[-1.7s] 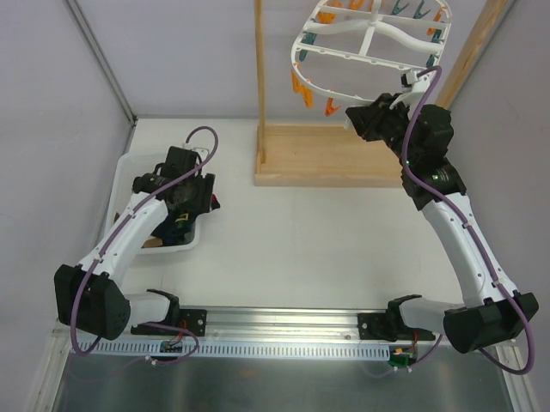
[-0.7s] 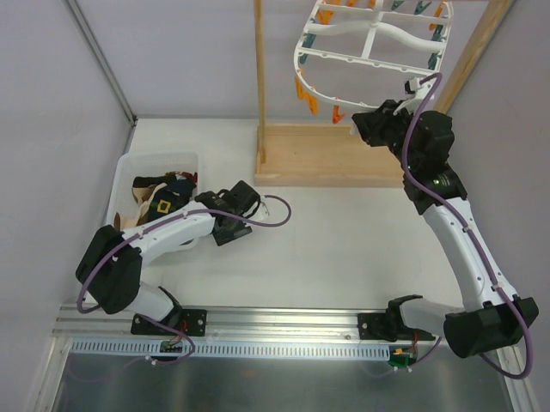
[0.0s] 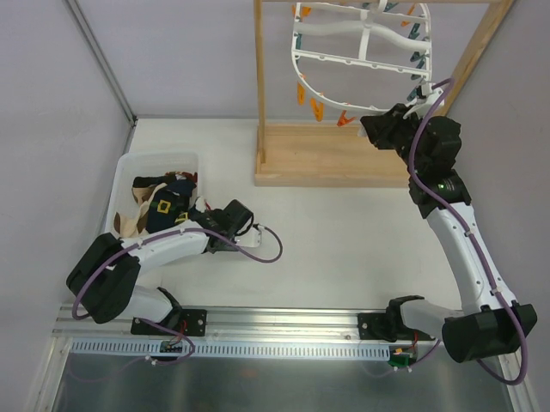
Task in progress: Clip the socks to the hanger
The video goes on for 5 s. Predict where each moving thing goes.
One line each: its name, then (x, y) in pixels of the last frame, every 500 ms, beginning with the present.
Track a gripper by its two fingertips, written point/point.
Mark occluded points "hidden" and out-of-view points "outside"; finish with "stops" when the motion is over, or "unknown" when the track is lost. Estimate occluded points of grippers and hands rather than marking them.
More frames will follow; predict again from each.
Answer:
navy Santa sock: (185, 215) (185, 213) (185, 213) hidden (185, 213) (185, 212) (185, 212) (192, 206) (235, 187) (266, 188) (302, 177)
robot's left gripper: (210, 217)/(209, 236) (212, 210)/(207, 228) (212, 209)/(211, 209) (228, 175)/(232, 190) (221, 202)/(220, 225) (217, 200)/(210, 221) (213, 197)/(208, 216) (217, 193)/(217, 194) (258, 164)/(259, 165) (303, 158)/(303, 159) (326, 137)/(326, 138)

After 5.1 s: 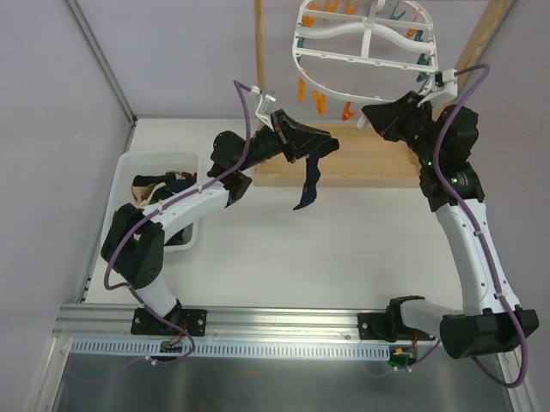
navy Santa sock: (313, 172) (332, 163) (334, 159) (338, 155) (339, 154) (343, 156) (347, 154) (348, 153) (347, 156) (349, 158) (348, 148)
robot's left gripper: (330, 134)/(331, 135) (346, 123)/(346, 123) (354, 117)/(355, 118) (357, 114)/(357, 115) (355, 117)/(356, 117) (360, 116)/(360, 117) (363, 111)/(363, 111) (365, 113)/(365, 113) (365, 113)/(365, 113) (357, 131)/(359, 134) (309, 132)/(324, 147)
robot's right gripper: (366, 108)/(369, 108) (367, 109)/(370, 110) (372, 108)/(374, 108) (371, 109)/(374, 109) (372, 106)/(375, 106) (372, 105)/(375, 105) (373, 107)/(376, 107) (373, 108)/(378, 109) (369, 109)/(390, 113) (378, 127)/(405, 131) (379, 163)/(410, 164)

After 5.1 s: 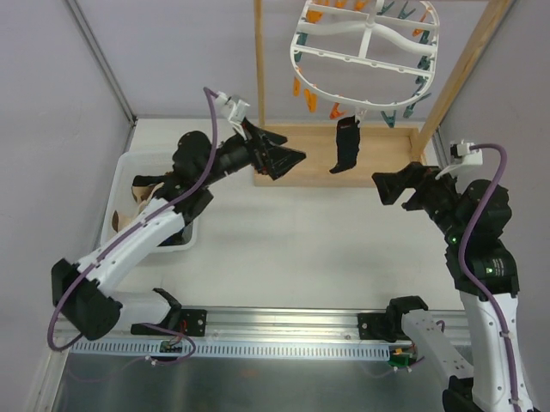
navy Santa sock: (347, 145) (353, 141) (351, 153) (353, 152) (353, 149) (355, 148) (352, 152) (353, 148) (350, 149) (363, 162) (359, 146)
robot's left gripper: (286, 137)/(304, 151) (197, 197)/(220, 190) (157, 224)/(183, 206) (140, 227)/(159, 203) (168, 182)/(188, 174) (230, 165)/(247, 172) (241, 159)/(256, 171) (253, 161)/(266, 174) (295, 130)/(305, 145) (325, 115)/(332, 130) (336, 112)/(338, 119)
robot's right gripper: (375, 173)/(405, 173) (349, 220)/(374, 217) (344, 223)/(369, 221) (338, 211)/(362, 206) (347, 156)/(364, 151) (332, 125)/(348, 125) (334, 113)/(351, 110) (334, 110)/(339, 109) (333, 115)/(337, 114) (336, 120)/(341, 118) (341, 116)/(346, 115)

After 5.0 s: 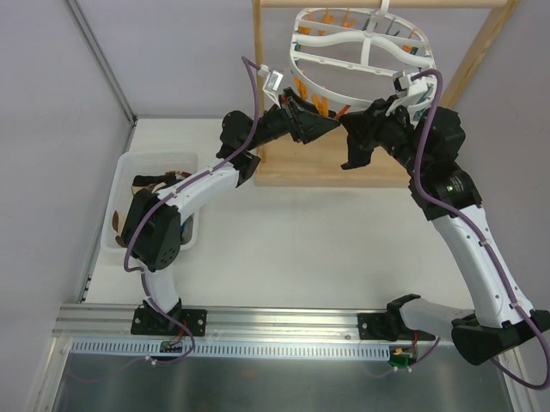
navy Santa sock: (358, 145) (369, 158) (368, 153) (370, 156) (378, 159) (370, 158) (372, 158) (366, 151) (384, 160) (373, 153) (382, 159)
robot's left gripper: (335, 112)/(338, 119) (340, 114)/(340, 116) (343, 124)/(344, 127) (346, 123)/(349, 128) (353, 132)/(357, 146) (359, 130)/(361, 146) (351, 128)/(352, 132) (348, 131)/(350, 136) (355, 129)/(359, 135) (354, 131)/(364, 146) (329, 139)/(345, 159)
robot's right gripper: (341, 117)/(345, 115) (343, 113)/(348, 112) (336, 125)/(357, 124) (355, 119)/(370, 123) (358, 119)/(365, 120) (351, 120)/(357, 120) (348, 119)/(353, 119) (347, 120)/(366, 121) (356, 121)/(371, 124) (363, 121)/(367, 122) (363, 123)/(367, 123)

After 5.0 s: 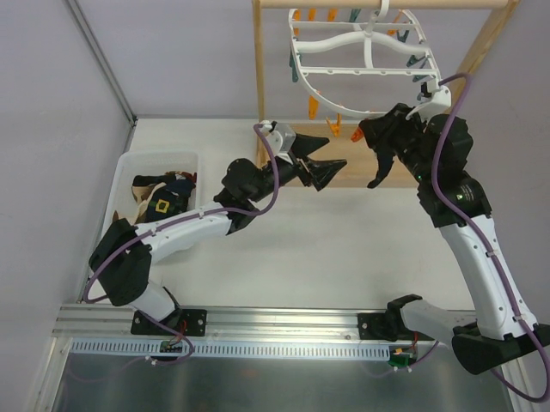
navy Santa sock: (383, 159) (367, 155) (362, 155) (364, 155) (361, 153) (366, 154) (372, 154) (378, 159) (372, 159) (379, 155) (380, 155)
robot's left gripper: (329, 139)/(345, 159) (315, 152)/(330, 173) (329, 134)/(340, 142) (333, 122)/(336, 127) (338, 123)/(338, 124) (339, 127)/(339, 129) (344, 129)/(346, 132) (348, 131)/(352, 134) (349, 132)/(353, 135) (352, 132)/(355, 135) (349, 131)/(362, 143)
robot's right gripper: (363, 123)/(367, 123) (352, 123)/(356, 123) (341, 120)/(344, 119) (340, 120)/(343, 119) (341, 118)/(345, 116) (343, 122)/(359, 123) (355, 118)/(372, 123) (359, 118)/(376, 122) (356, 122)/(372, 126) (358, 118)/(367, 121) (359, 118)/(366, 120)

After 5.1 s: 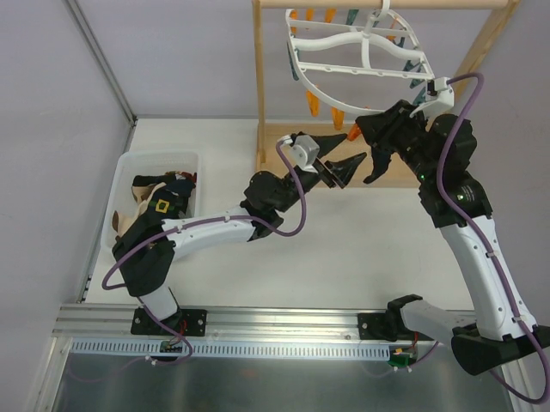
navy Santa sock: (164, 204) (164, 204) (164, 204) (164, 204) (164, 204) (163, 202) (157, 188) (151, 183) (155, 191) (179, 181) (192, 197)
robot's left gripper: (347, 134)/(364, 151) (259, 136)/(279, 145) (166, 194)/(184, 181) (143, 216)/(158, 196) (143, 232)/(153, 213) (147, 224)/(149, 219) (133, 192)/(133, 191) (134, 161)/(135, 161) (136, 176)/(137, 176) (165, 152)/(165, 152) (158, 191)/(159, 191)

